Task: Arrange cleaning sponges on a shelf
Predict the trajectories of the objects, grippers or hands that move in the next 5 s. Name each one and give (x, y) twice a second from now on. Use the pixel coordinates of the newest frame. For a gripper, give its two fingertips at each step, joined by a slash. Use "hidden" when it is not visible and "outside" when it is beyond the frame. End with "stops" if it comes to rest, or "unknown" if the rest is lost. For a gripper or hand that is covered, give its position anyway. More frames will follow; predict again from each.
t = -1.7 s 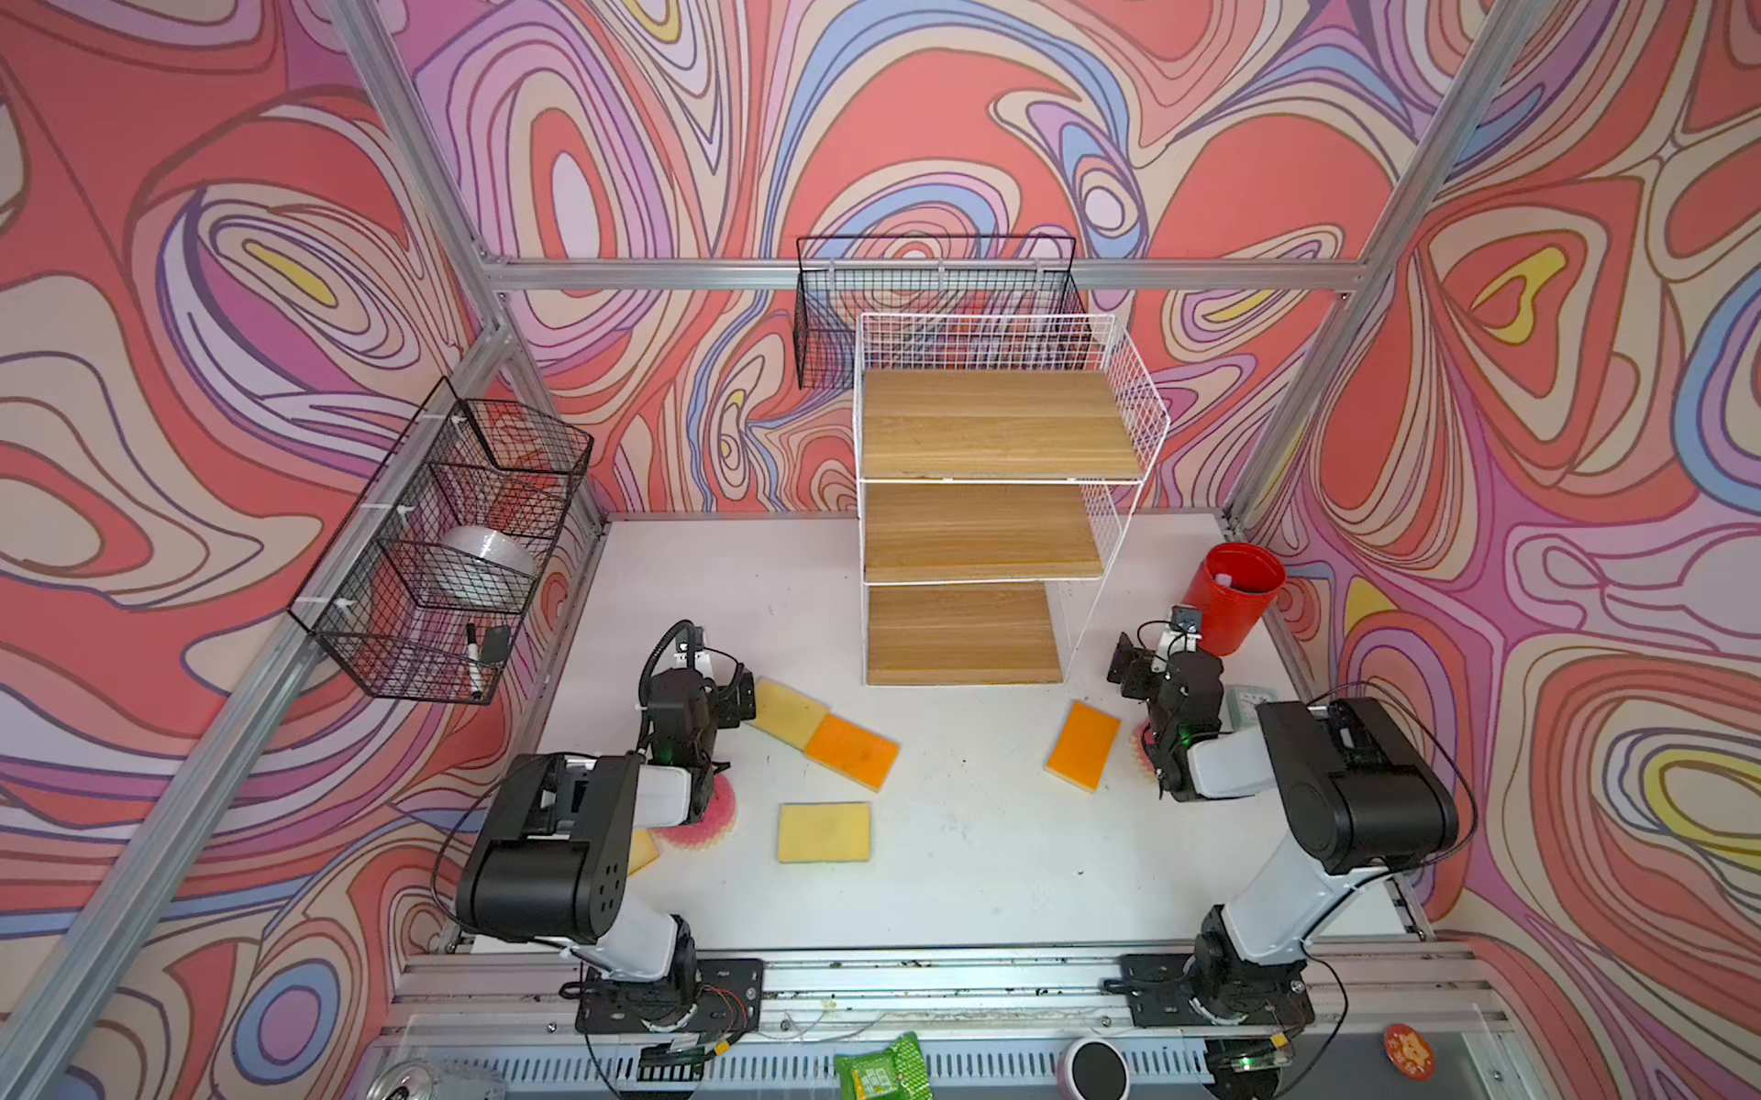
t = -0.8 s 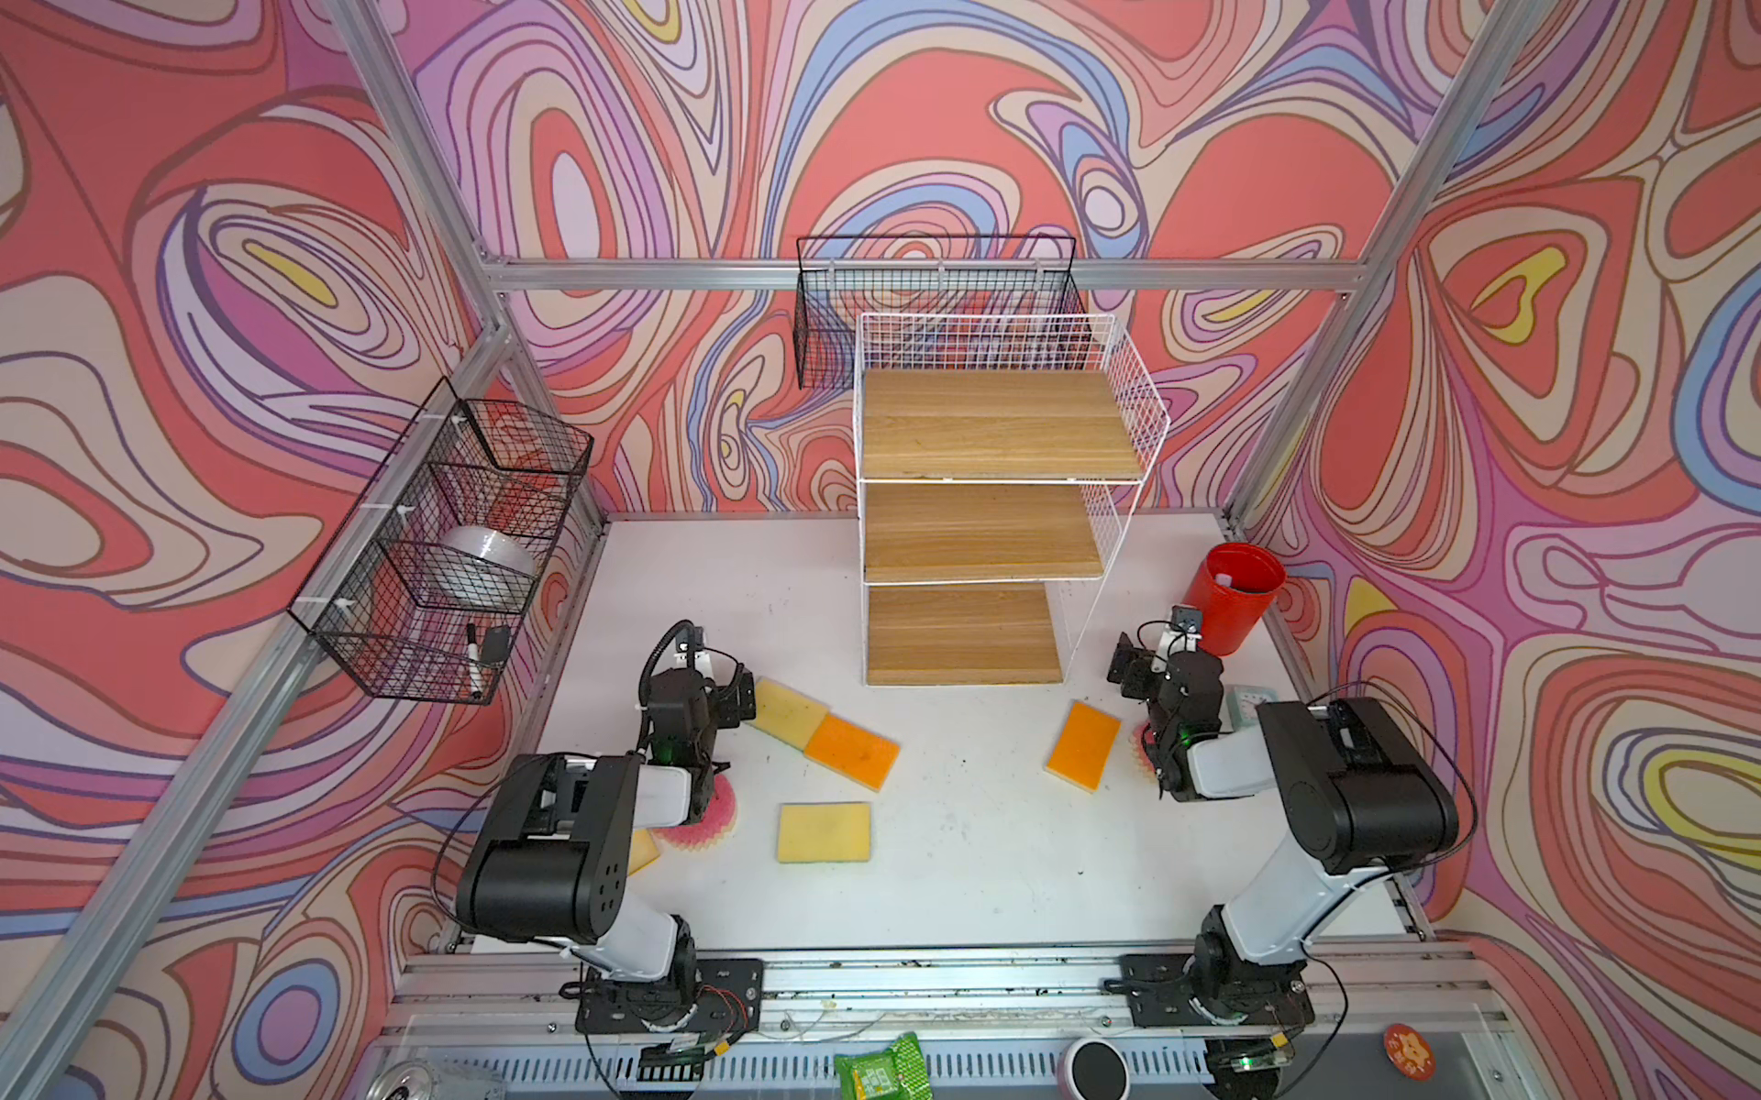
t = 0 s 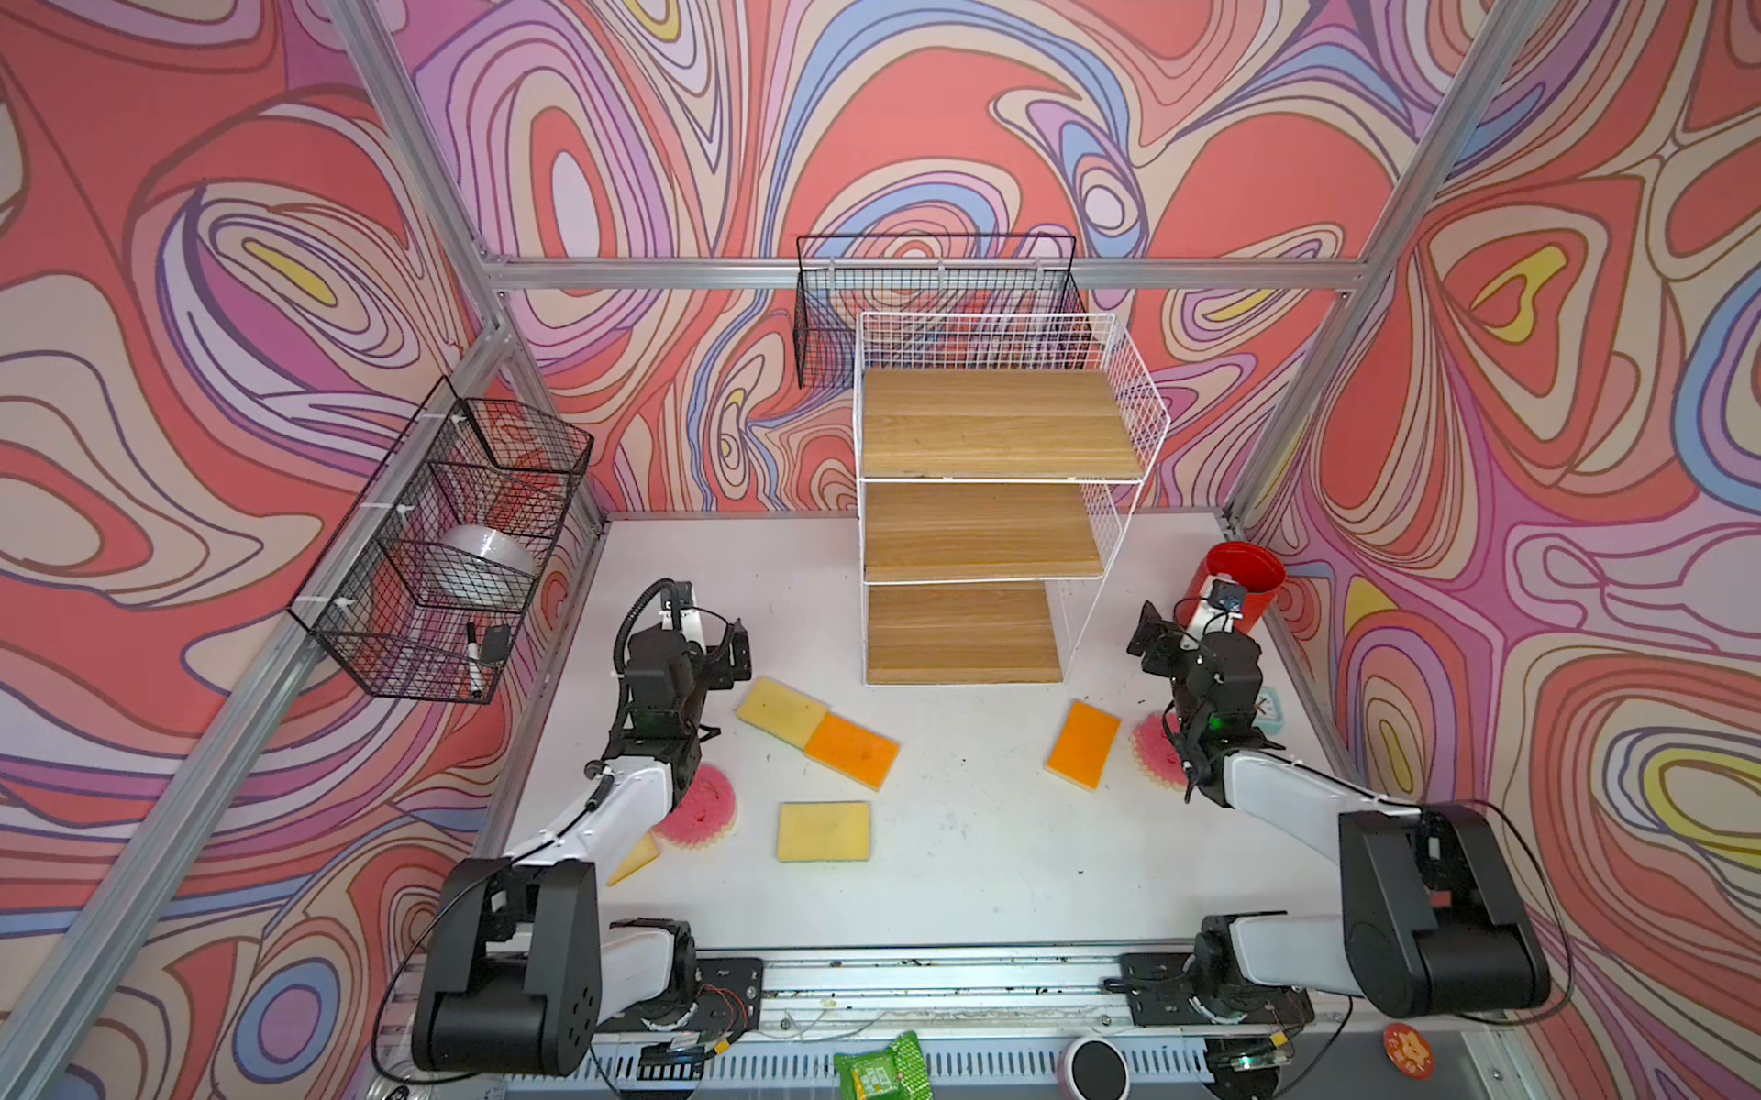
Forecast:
orange sponge: (853, 751) (853, 751) (853, 751) (853, 751) (853, 751) (850, 748) (848, 748) (848, 743) (848, 738) (852, 730) (878, 696)
robot's left gripper: (669, 622)/(740, 621) (721, 626)/(791, 630) (723, 700)/(795, 686) (705, 726)/(775, 697) (701, 744)/(770, 712) (699, 737)/(769, 708) (697, 742)/(767, 713) (696, 745)/(767, 716) (692, 743)/(763, 713) (681, 734)/(755, 703) (676, 717)/(751, 687)
robot's right gripper: (1147, 605)/(1211, 621) (1147, 616)/(1208, 636) (958, 727)/(1008, 704) (905, 787)/(946, 743) (877, 787)/(912, 739) (868, 785)/(898, 742) (863, 781)/(890, 741) (864, 786)/(890, 748) (868, 782)/(890, 749) (868, 769)/(891, 732) (898, 746)/(925, 709)

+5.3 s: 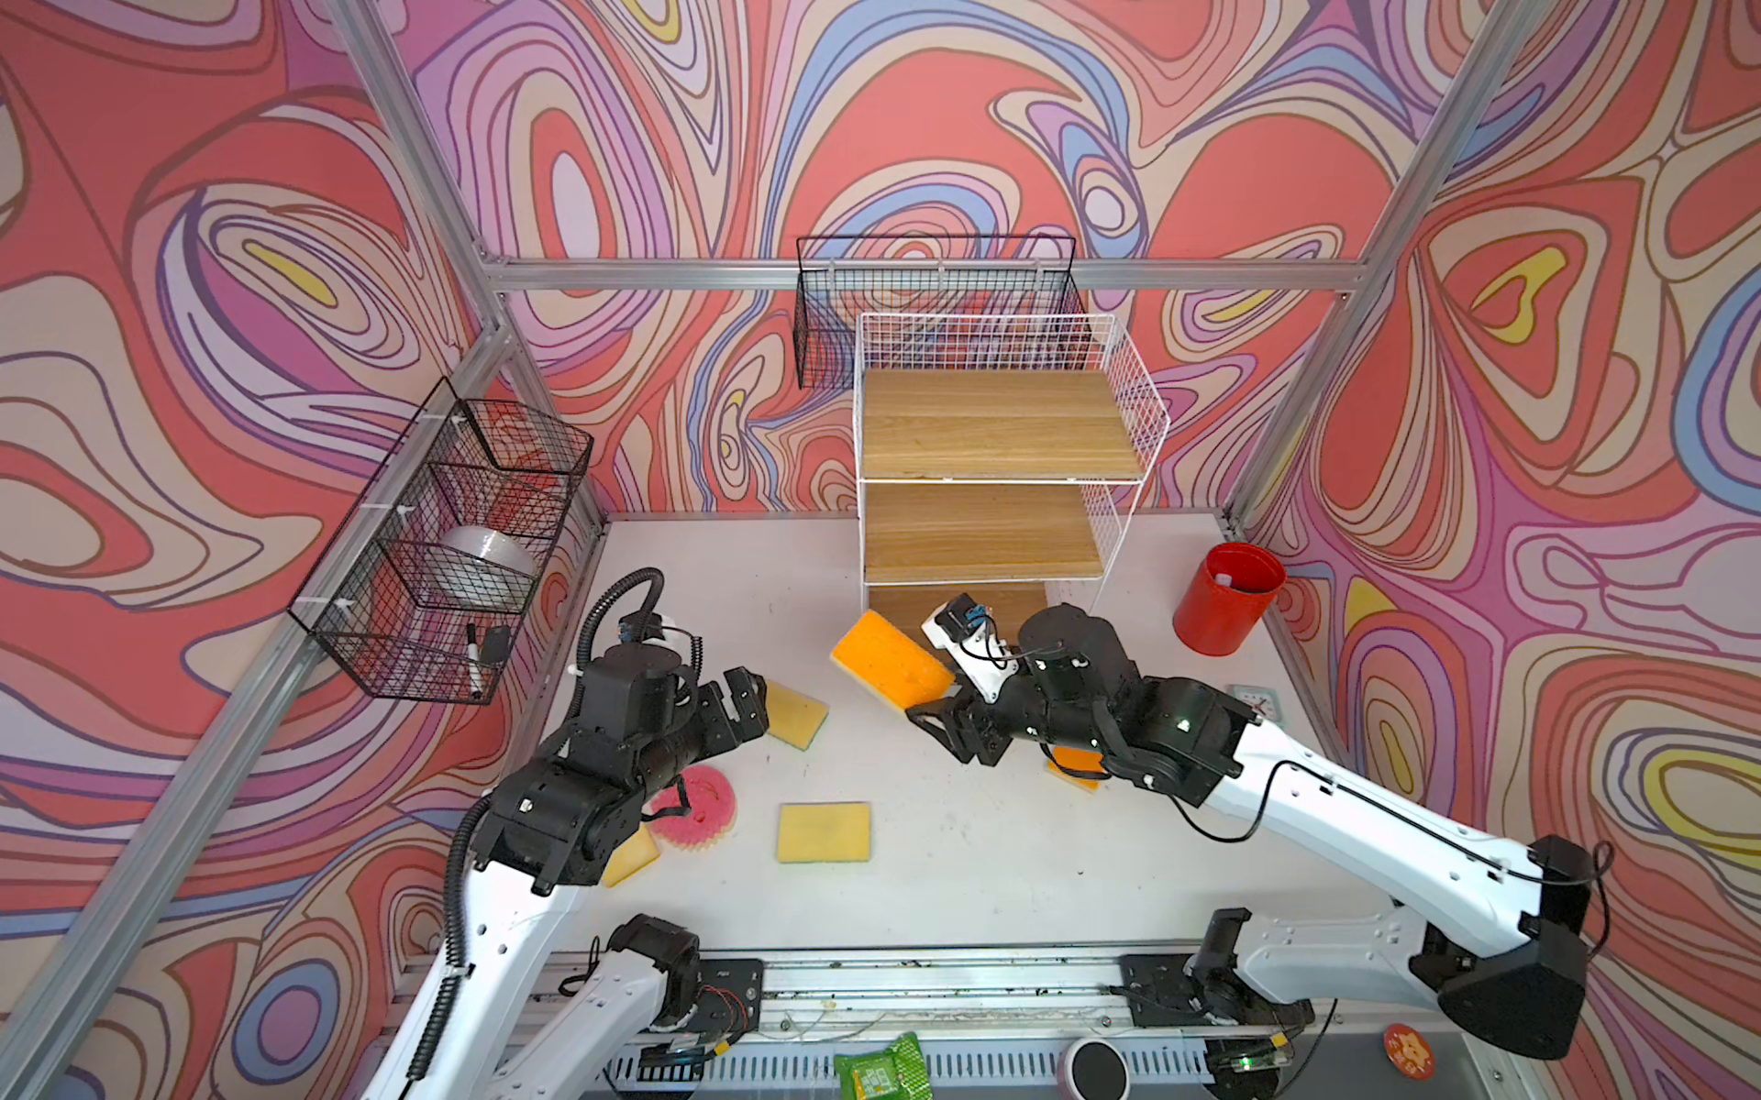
orange sponge: (894, 663) (944, 577) (942, 481) (939, 417) (935, 400) (923, 401) (905, 418) stops
robot's left gripper: (687, 708)/(762, 681) (695, 674)/(771, 651) (703, 672)/(777, 650) (733, 690)/(804, 672) (738, 695)/(808, 678) (743, 696)/(812, 679) (744, 698)/(813, 681) (744, 698)/(813, 681) (742, 697)/(811, 680) (739, 679)/(811, 664) (758, 684)/(833, 676)
robot's right gripper: (910, 712)/(940, 676) (952, 632)/(993, 606) (966, 510)/(1018, 498) (956, 431)/(1001, 434) (930, 415)/(972, 421) (913, 430)/(963, 437) (896, 430)/(946, 436) (881, 437)/(929, 440) (874, 445)/(922, 447) (919, 456)/(968, 457) (1016, 570)/(1068, 577)

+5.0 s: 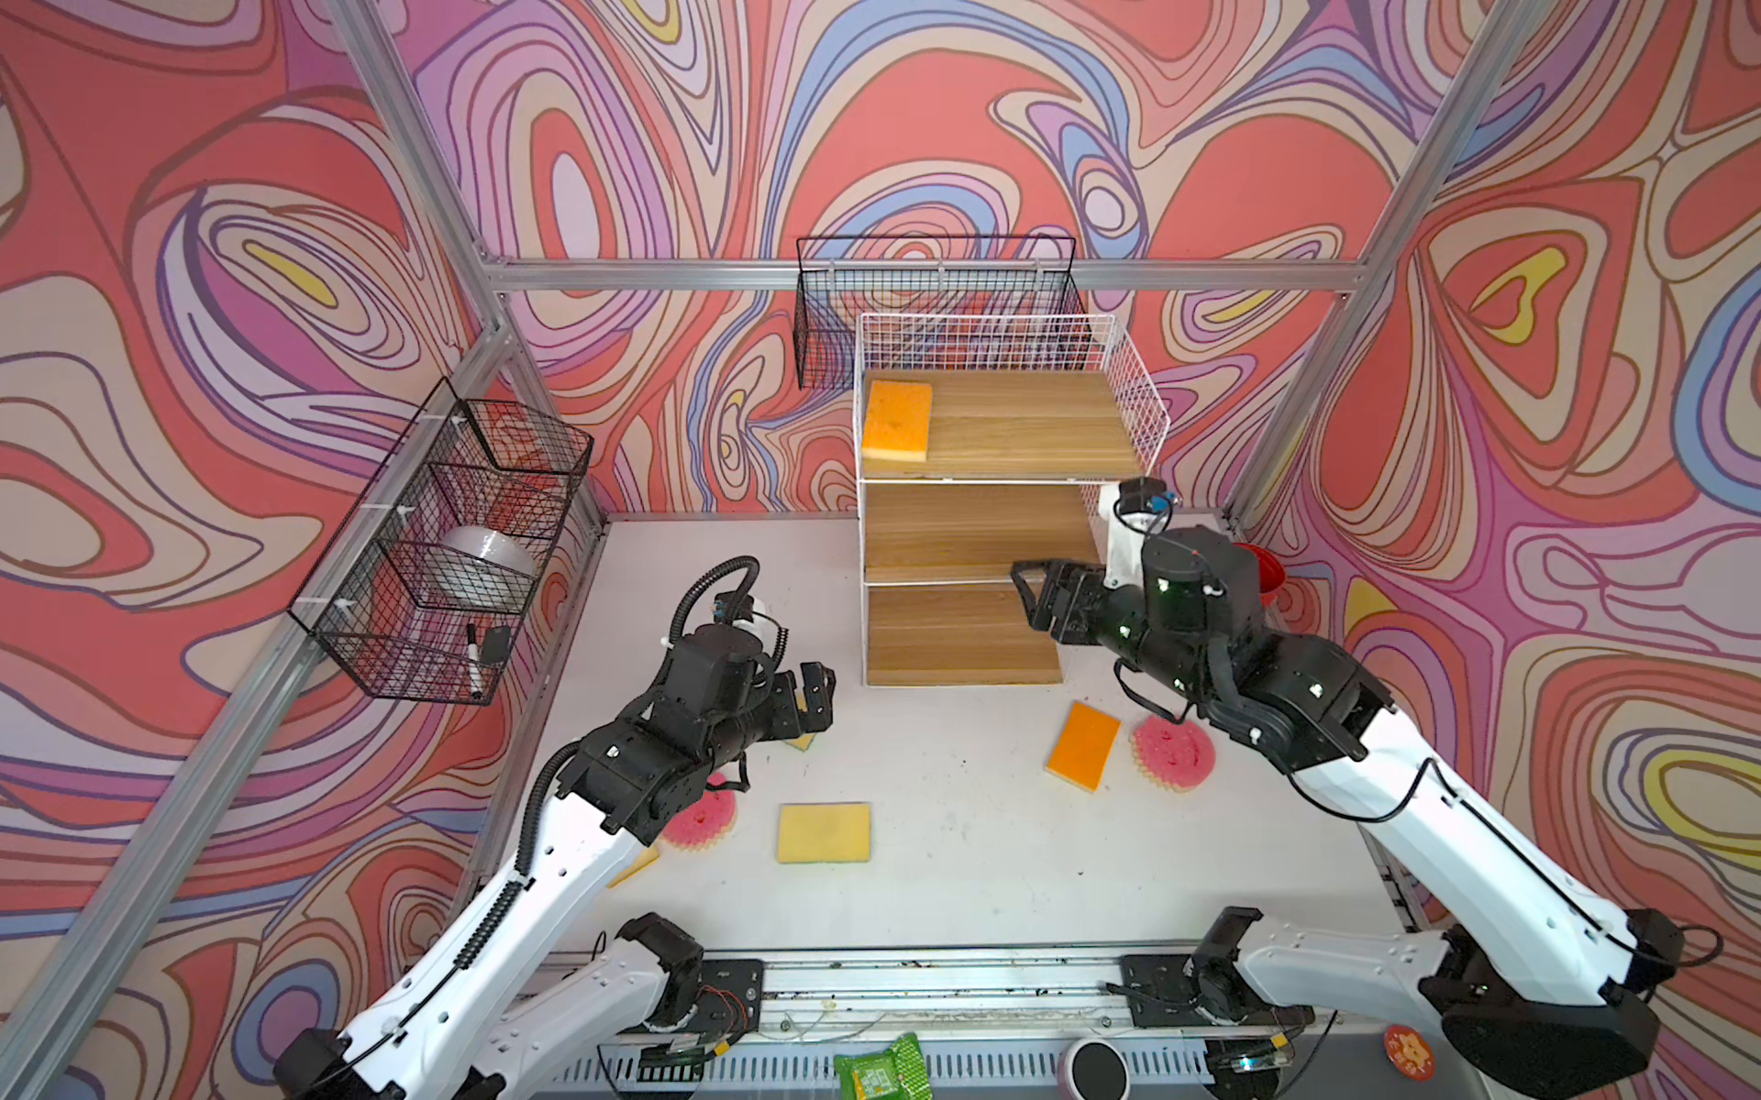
robot's left gripper: (758, 684)/(833, 676) (769, 731)/(842, 725) (776, 758)/(845, 750) (785, 753)/(853, 744) (788, 747)/(855, 739) (787, 750)/(855, 742) (787, 748)/(855, 739) (785, 753)/(852, 745) (785, 754)/(852, 746) (782, 752)/(850, 744) (769, 737)/(839, 728)
robot's right gripper: (1016, 570)/(1068, 576) (1065, 683)/(1118, 703) (1071, 716)/(1120, 742) (1047, 735)/(1101, 761) (1043, 739)/(1099, 764) (1042, 729)/(1099, 753) (1048, 743)/(1107, 768) (1041, 757)/(1099, 781) stops

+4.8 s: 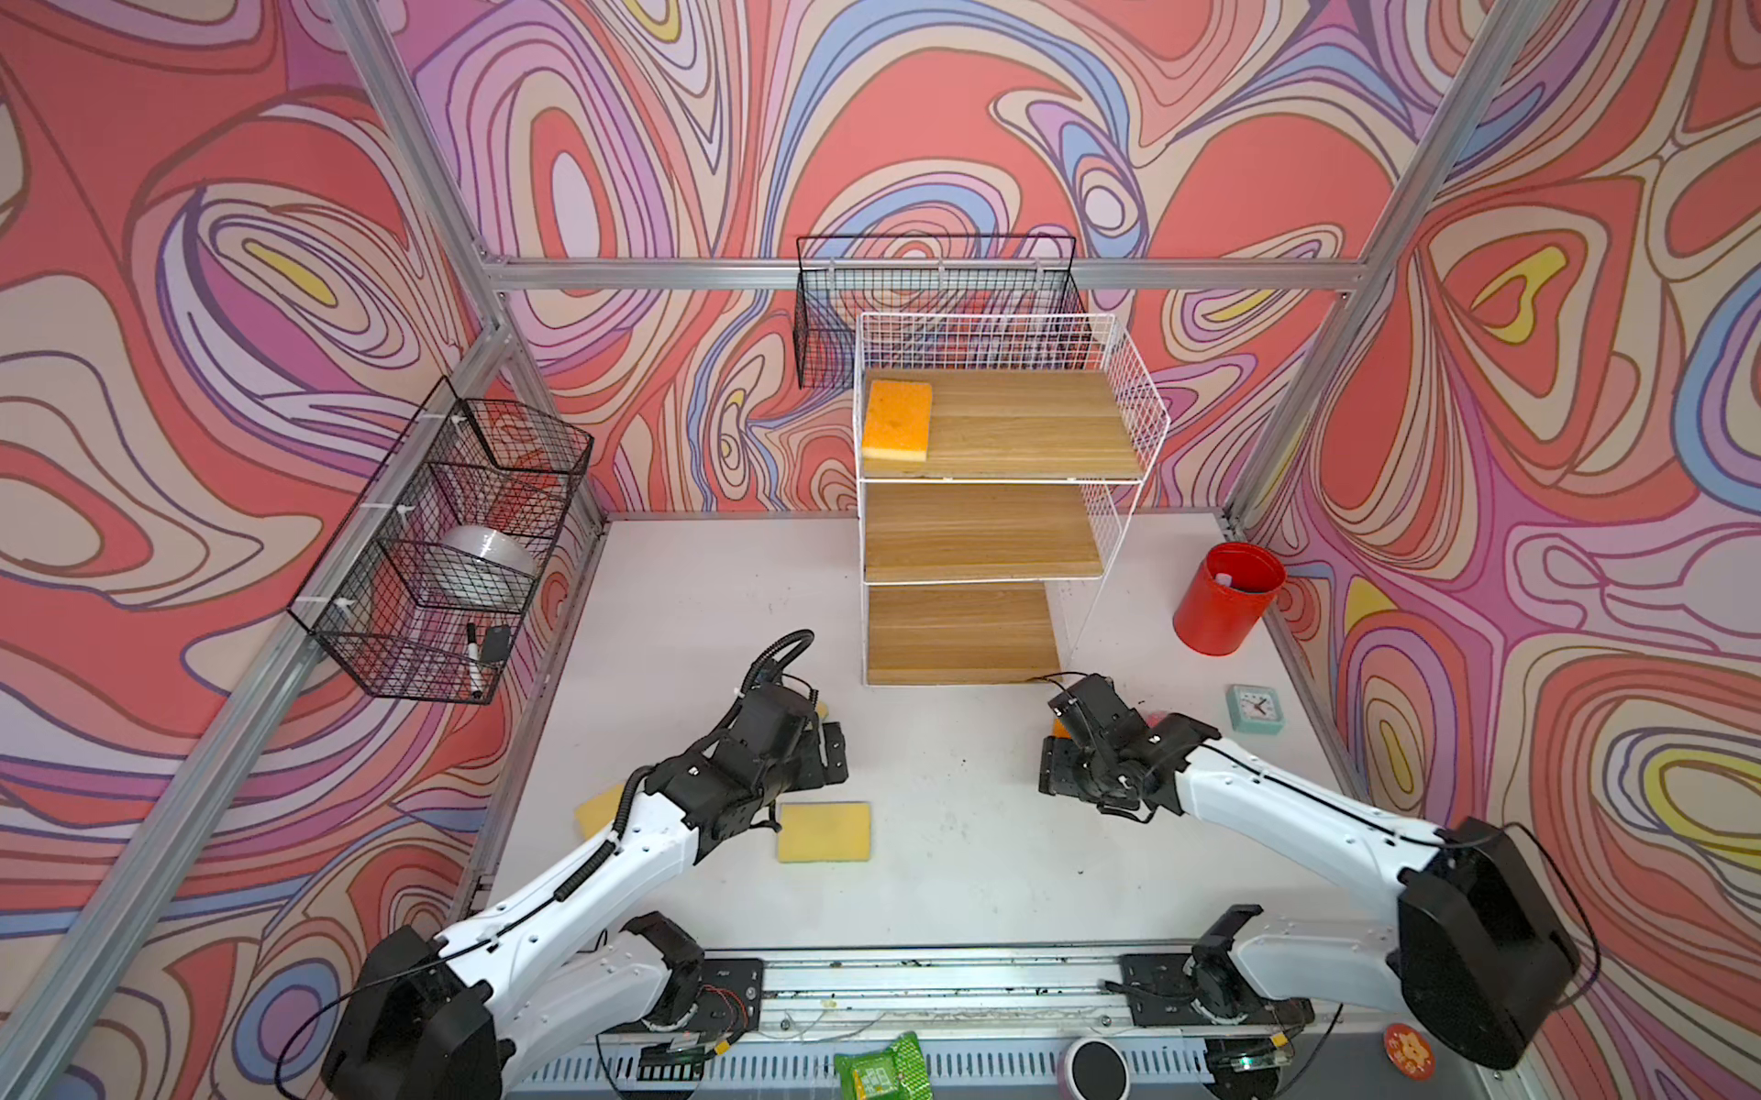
orange sponge: (1079, 731) (1081, 695) (1067, 640) (1043, 549) (1015, 442) (991, 405) (973, 408) stops
robot's left gripper: (773, 749)/(842, 740) (751, 734)/(825, 725) (736, 734)/(812, 725) (737, 680)/(817, 673) (743, 635)/(826, 628) (747, 661)/(828, 657) stops
robot's right gripper: (1044, 772)/(1094, 782) (1054, 745)/(1101, 750) (1044, 690)/(1082, 683) (1023, 604)/(1066, 595) (984, 489)/(1034, 483) (959, 450)/(1008, 452) (949, 438)/(997, 443) (948, 437)/(1002, 443) (958, 436)/(1025, 440) (942, 424)/(1008, 430) (930, 427)/(996, 428)

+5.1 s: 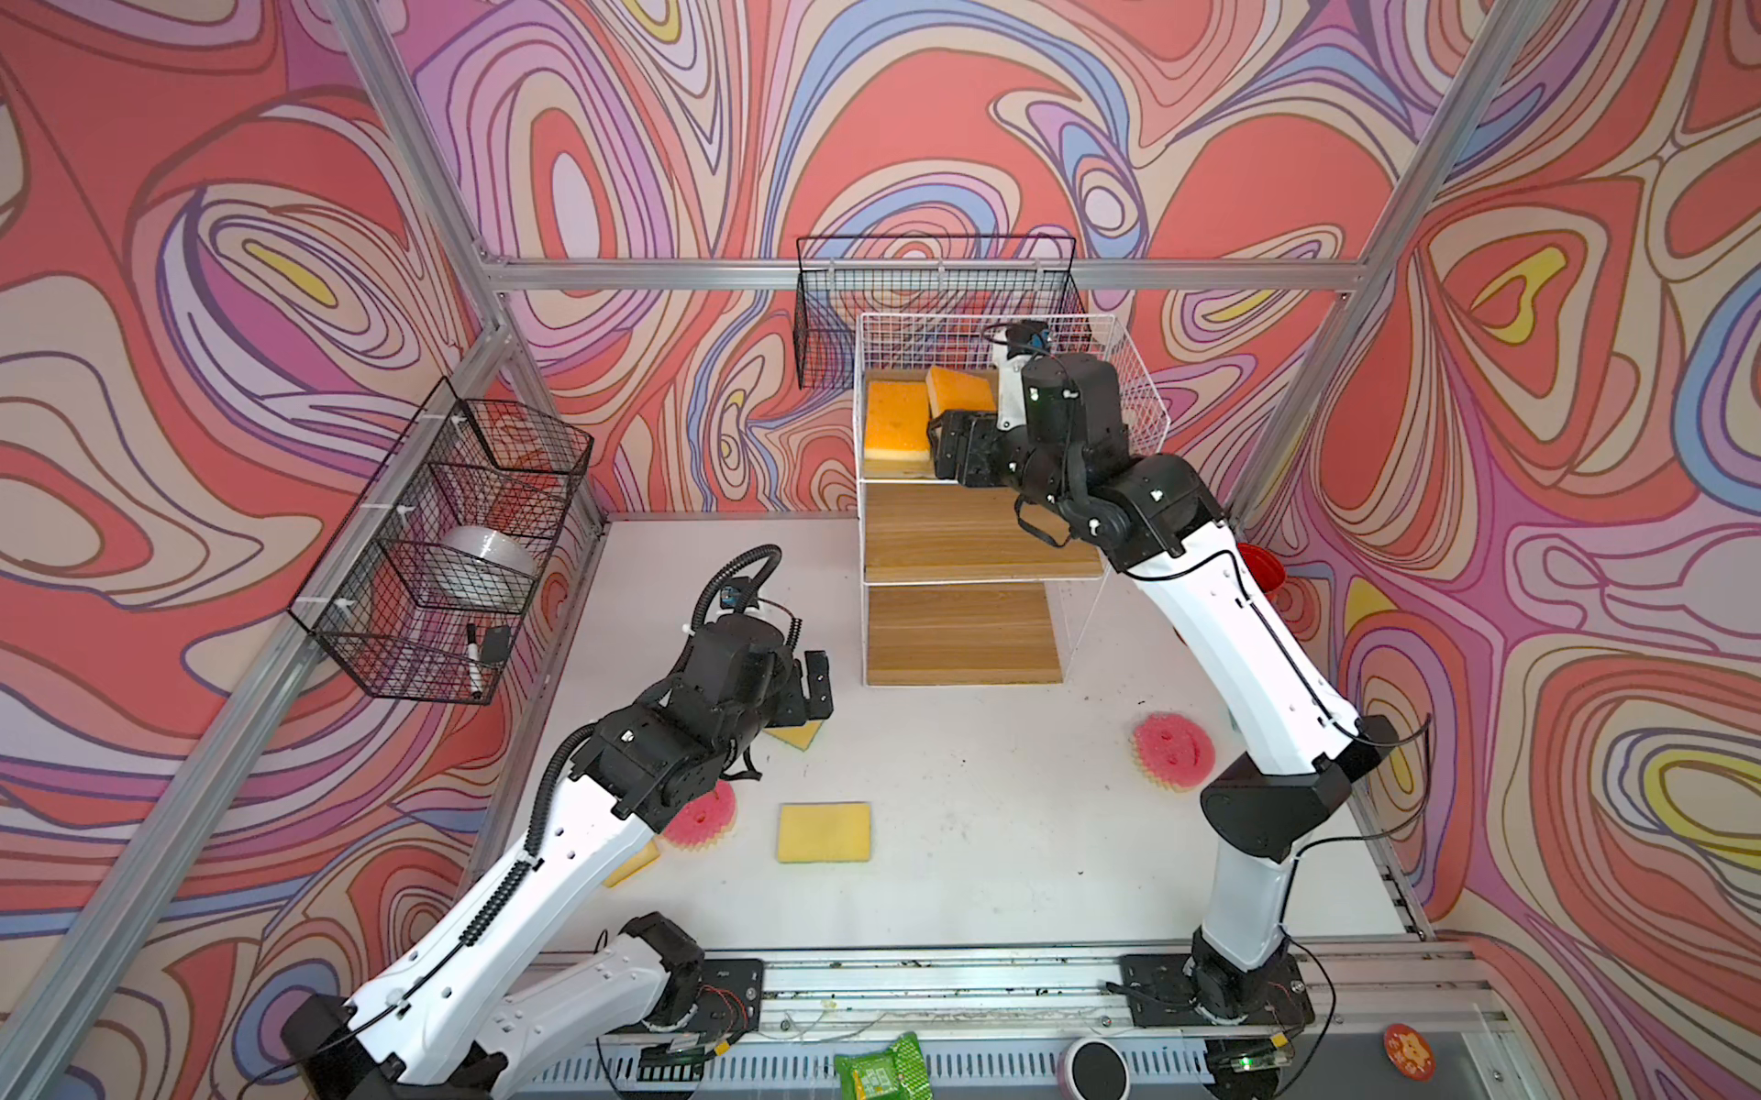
robot's right gripper: (932, 427)/(997, 429) (949, 430)/(1005, 432) (970, 431)/(1027, 434) (955, 444)/(1018, 442) (928, 445)/(998, 440) (972, 420)/(1044, 424) (985, 374)/(1041, 393) (974, 384)/(1029, 404) (958, 377)/(1008, 396) (944, 380)/(991, 397) (940, 377)/(988, 395)

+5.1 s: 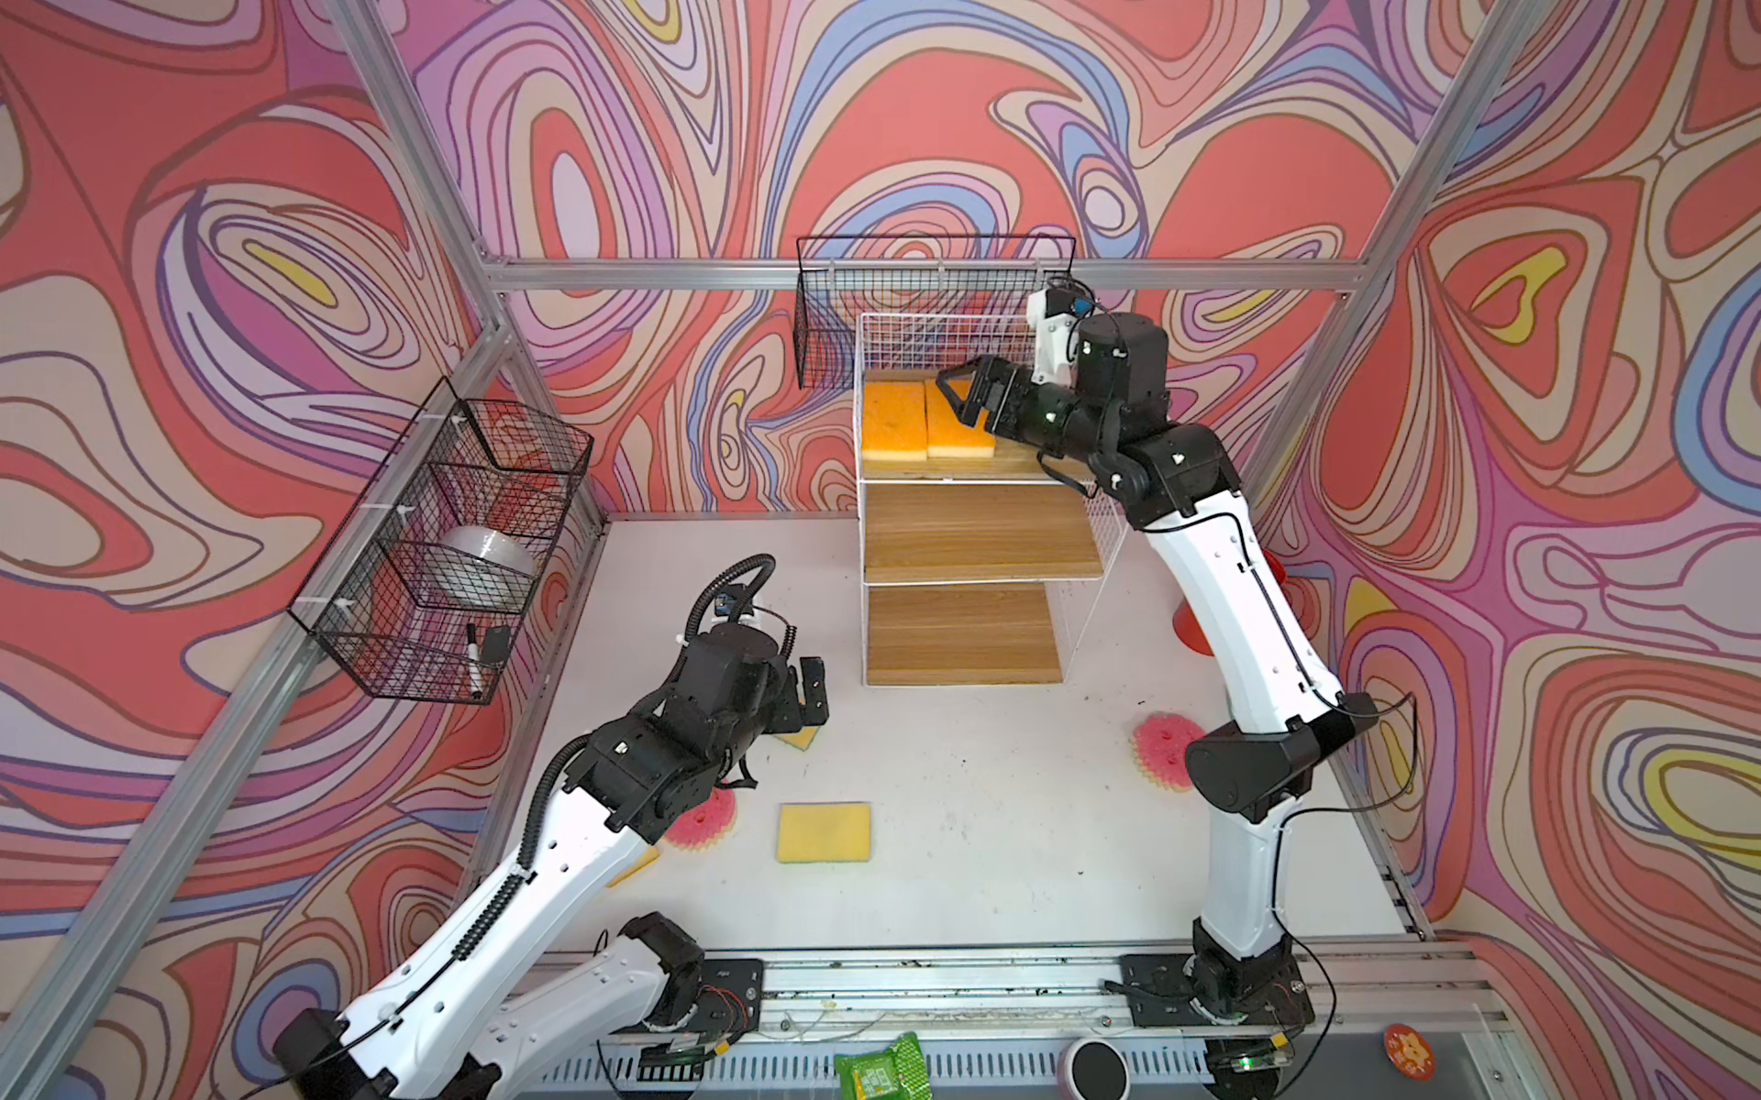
robot's left gripper: (742, 671)/(822, 667) (738, 684)/(816, 679) (733, 744)/(809, 740) (727, 777)/(801, 765) (711, 792)/(782, 768) (697, 799)/(765, 768) (690, 810)/(755, 778) (690, 812)/(756, 779) (691, 811)/(756, 777) (700, 802)/(763, 770) (730, 776)/(793, 751)
robot's right gripper: (943, 377)/(993, 395) (996, 382)/(1051, 397) (971, 592)/(1017, 573) (922, 745)/(963, 706) (886, 811)/(913, 755) (861, 839)/(876, 778) (850, 856)/(860, 793) (848, 863)/(857, 797) (853, 862)/(862, 801) (853, 860)/(862, 807) (874, 837)/(887, 795)

